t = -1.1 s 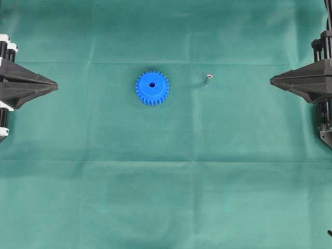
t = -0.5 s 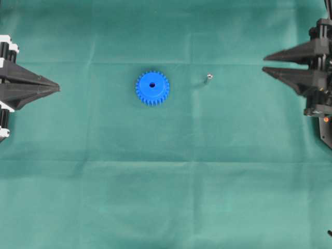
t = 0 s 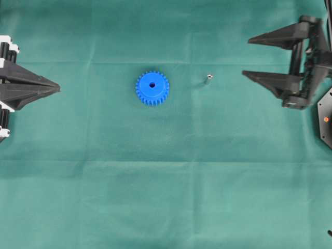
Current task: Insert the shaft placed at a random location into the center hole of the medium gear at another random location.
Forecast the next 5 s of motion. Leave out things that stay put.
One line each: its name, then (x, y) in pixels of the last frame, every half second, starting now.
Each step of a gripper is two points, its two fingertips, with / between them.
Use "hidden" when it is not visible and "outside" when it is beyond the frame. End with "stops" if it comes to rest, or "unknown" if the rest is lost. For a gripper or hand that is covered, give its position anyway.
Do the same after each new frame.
small metal shaft: (209, 79) (209, 79) (209, 79) (209, 79) (209, 78) (209, 76) (210, 74) (207, 70) (190, 70) (163, 72) (151, 74)
robot's left gripper: (43, 77)/(43, 81) (45, 78)/(44, 82) (45, 79)/(45, 82) (47, 80)/(46, 83) (47, 79)/(47, 83) (47, 79)/(46, 83) (47, 79)/(46, 83) (47, 79)/(47, 83) (48, 78)/(47, 81) (50, 75)/(50, 79) (51, 75)/(50, 79)
robot's right gripper: (240, 74)/(245, 36) (215, 76)/(223, 46) (206, 80)/(215, 53) (203, 82)/(211, 56) (204, 80)/(208, 65) (204, 77)/(205, 73) (205, 71)/(206, 67) (206, 71)/(207, 66) (184, 69)/(185, 65) (154, 74)/(155, 69) (143, 75)/(144, 70)

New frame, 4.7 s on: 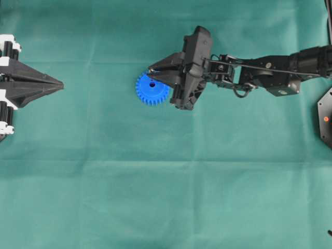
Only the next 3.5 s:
small metal shaft: (151, 73) (150, 75) (150, 75) (150, 75) (151, 77) (152, 82) (153, 84) (153, 85)
robot's right gripper: (145, 74)/(146, 69) (143, 75)/(144, 70) (143, 76)/(144, 71) (144, 74)/(145, 70) (144, 77)/(145, 73) (146, 81)/(147, 77) (147, 83)/(147, 79) (145, 93)/(149, 70)

